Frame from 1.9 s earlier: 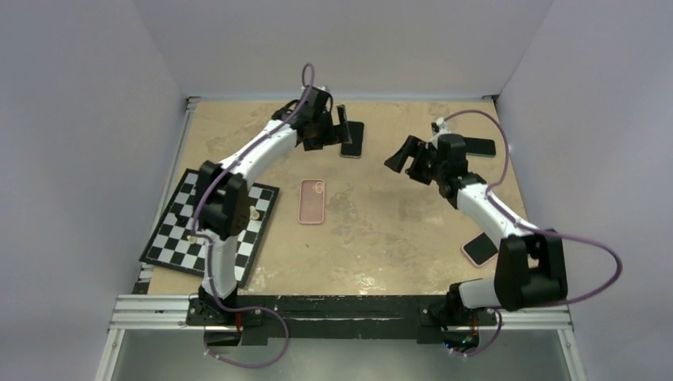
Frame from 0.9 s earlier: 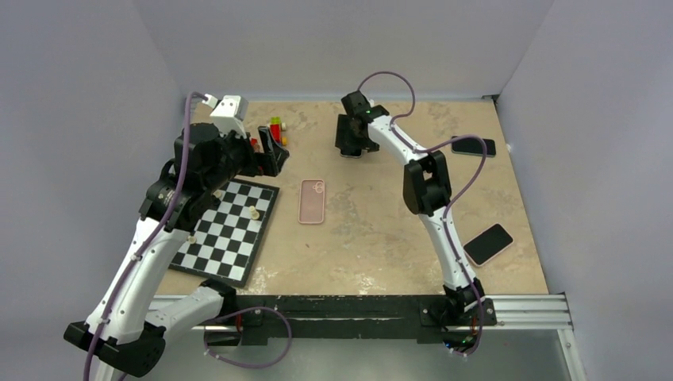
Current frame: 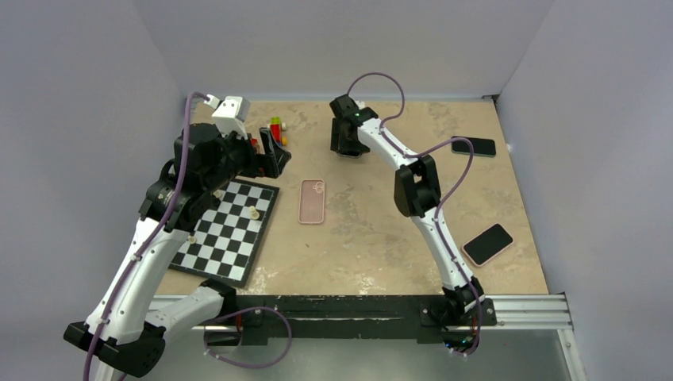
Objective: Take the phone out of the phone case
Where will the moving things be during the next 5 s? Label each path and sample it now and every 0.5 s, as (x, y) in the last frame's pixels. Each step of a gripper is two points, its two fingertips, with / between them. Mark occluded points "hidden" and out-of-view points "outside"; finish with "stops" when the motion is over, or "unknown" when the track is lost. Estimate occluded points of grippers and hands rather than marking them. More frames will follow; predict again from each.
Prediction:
black phone: (349, 139) (359, 165) (363, 185) (363, 188) (369, 197) (347, 194) (325, 188) (322, 190) (326, 192) (336, 192) (336, 190)
clear phone case with white ring: (349, 139) (359, 165) (363, 185) (363, 188) (369, 197) (347, 194) (325, 188) (322, 190) (326, 192) (336, 192) (336, 190)
robot's left gripper: (257, 149)/(289, 153) (259, 150)/(291, 155) (265, 152)/(296, 157) (265, 153)/(296, 158) (275, 156)/(304, 160) (316, 178)/(328, 176) (316, 176)/(323, 175) (318, 175)/(321, 175) (322, 177)/(324, 177) (334, 177)/(335, 178) (334, 177)/(338, 179)
robot's right gripper: (341, 152)/(361, 152) (349, 170)/(370, 170) (352, 196)/(379, 193) (351, 180)/(373, 179) (359, 191)/(380, 189) (333, 184)/(351, 180) (314, 186)/(330, 180) (313, 187)/(334, 179) (343, 197)/(355, 187) (338, 214)/(337, 209) (334, 210)/(333, 209)

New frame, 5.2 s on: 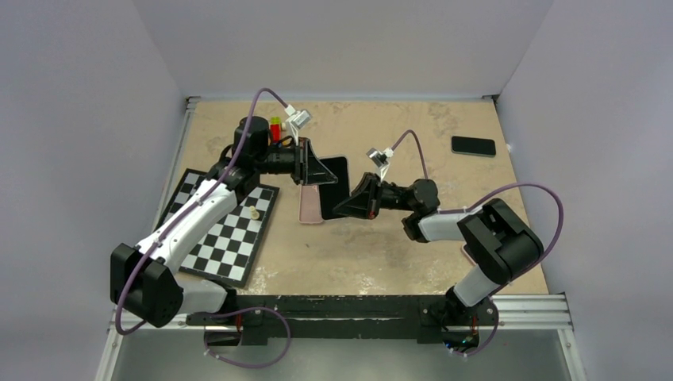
black phone: (333, 187) (334, 187) (336, 188) (338, 191) (336, 190) (334, 185) (331, 183) (320, 187) (319, 190) (319, 195) (320, 207)
clear phone case with white ring: (333, 187) (334, 187) (336, 188) (338, 191) (336, 190) (334, 185) (331, 183) (320, 187) (319, 190) (319, 195) (320, 207)
robot's left gripper: (336, 177)/(338, 178) (336, 177)/(337, 178) (338, 178)/(339, 179) (341, 182)/(341, 183) (342, 181)/(341, 181) (347, 175)/(346, 175) (347, 176)/(346, 176) (328, 171)/(329, 172) (326, 169)/(327, 169) (323, 166)/(327, 169) (330, 185)/(331, 186)
robot's right gripper: (332, 209)/(332, 208) (340, 230)/(337, 223) (342, 231)/(340, 223) (343, 227)/(342, 226) (341, 231)/(340, 229) (333, 230)/(332, 228) (333, 205)/(335, 189) (340, 207)/(351, 186) (322, 210)/(321, 198) (323, 217)/(323, 216) (326, 225)/(326, 224)

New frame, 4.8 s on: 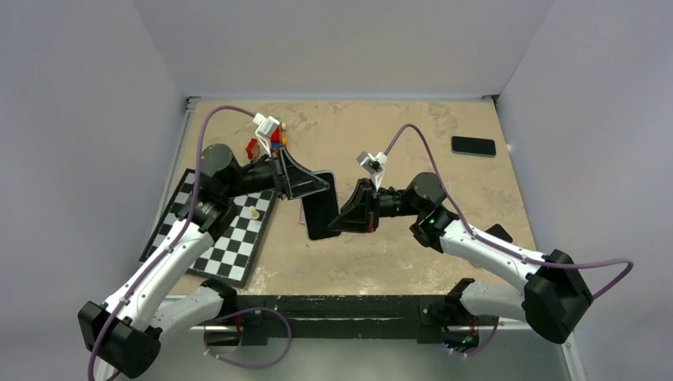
black phone: (321, 205) (320, 209) (326, 201) (325, 201) (322, 203) (320, 203) (319, 203) (314, 195) (311, 188) (313, 184) (308, 189)
clear phone case with white ring: (321, 205) (320, 209) (326, 201) (325, 201) (322, 203) (320, 203) (319, 203) (314, 195) (311, 188) (313, 184) (308, 189)
robot's left gripper: (327, 181)/(329, 183) (330, 188)/(331, 189) (335, 178)/(336, 178) (335, 178)/(335, 179) (333, 181)/(333, 182) (331, 183)/(332, 184) (335, 185)/(334, 186) (335, 174)/(334, 175) (330, 167)/(329, 168) (333, 165)/(332, 165) (323, 162)/(324, 162)
robot's right gripper: (327, 226)/(326, 225) (327, 226)/(326, 213) (337, 243)/(333, 228) (340, 244)/(335, 230) (339, 244)/(335, 234) (334, 237)/(334, 236) (333, 241)/(332, 240) (318, 230)/(318, 229) (318, 217)/(318, 216) (323, 188)/(323, 187) (331, 216)/(335, 197)

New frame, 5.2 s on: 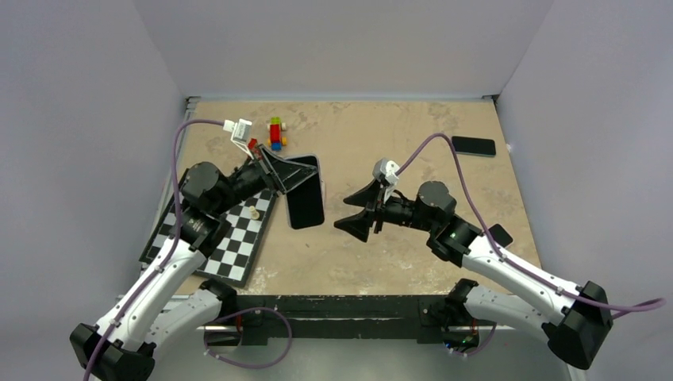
black phone: (304, 193) (285, 199) (282, 198) (285, 193) (296, 195) (309, 200) (314, 200) (328, 197) (331, 202) stops
clear phone case with white ring: (304, 193) (285, 199) (282, 198) (285, 193) (296, 195) (309, 200) (314, 200) (328, 197) (331, 202) stops
robot's left gripper: (315, 166)/(316, 167) (289, 173)/(292, 173) (282, 171)/(284, 171) (288, 167)/(290, 167) (307, 168)/(309, 168) (323, 179)/(324, 179) (324, 179)/(326, 180) (332, 191)/(331, 197) (331, 203)/(324, 217) (323, 216)/(322, 225) (322, 221)/(321, 228)
robot's right gripper: (335, 221)/(344, 200) (324, 203)/(327, 196) (310, 210)/(308, 207) (309, 211)/(307, 209) (308, 215)/(306, 213) (312, 221)/(310, 219) (313, 217)/(313, 217) (330, 217)/(330, 216) (335, 223)/(335, 222) stops

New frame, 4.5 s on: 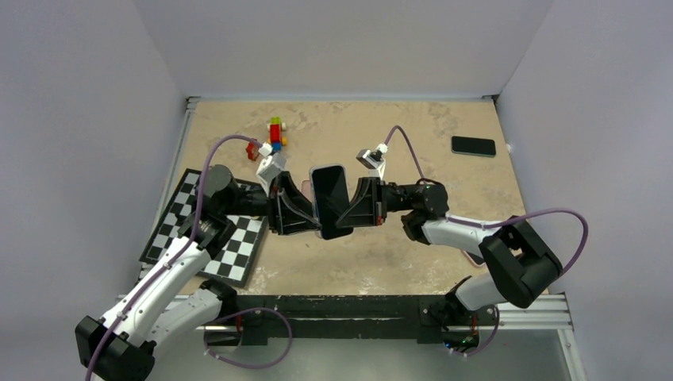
black phone: (331, 202) (332, 205) (332, 199) (333, 190) (345, 180) (356, 174) (358, 176) (360, 178) (360, 179) (368, 179) (416, 179)
clear phone case with white ring: (331, 202) (331, 205) (331, 199) (328, 191) (317, 196) (313, 199) (312, 198) (311, 197) stops
robot's left gripper: (323, 215)/(322, 225) (322, 221)/(321, 228) (322, 219)/(322, 224) (311, 209)/(312, 209) (304, 214)/(305, 215) (298, 209)/(298, 209) (301, 206)/(302, 206) (301, 209)/(302, 209) (294, 213)/(302, 212) (277, 189)/(306, 189) (273, 139)/(304, 141)
robot's right gripper: (335, 222)/(335, 222) (337, 225)/(336, 225) (336, 224)/(335, 224) (335, 211)/(335, 211) (348, 191)/(348, 190) (355, 195)/(355, 194) (357, 199)/(357, 199) (358, 198)/(358, 198) (357, 199)/(358, 198) (358, 197)/(358, 197) (407, 190)/(408, 190)

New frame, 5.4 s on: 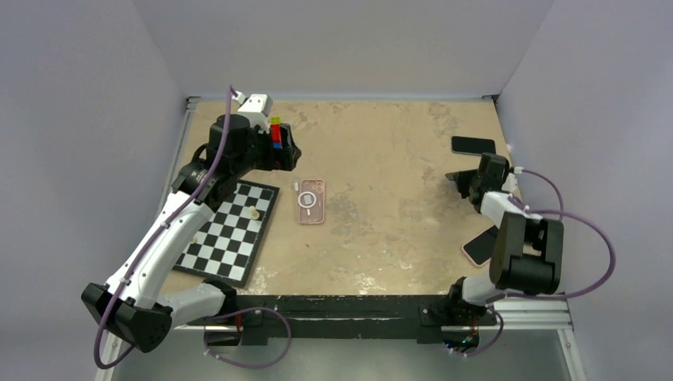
black phone: (468, 177) (472, 164) stops
phone in pink case: (488, 244) (488, 244) (488, 244) (488, 244) (488, 244) (487, 243) (483, 238) (480, 233) (470, 230) stops
robot's right gripper: (456, 176)/(456, 177) (461, 164)/(461, 165) (463, 158)/(463, 166) (465, 150)/(470, 174) (487, 196)/(498, 222) (503, 233)/(510, 260) (490, 225)/(500, 251) (478, 215)/(495, 236) (465, 211)/(484, 232) stops

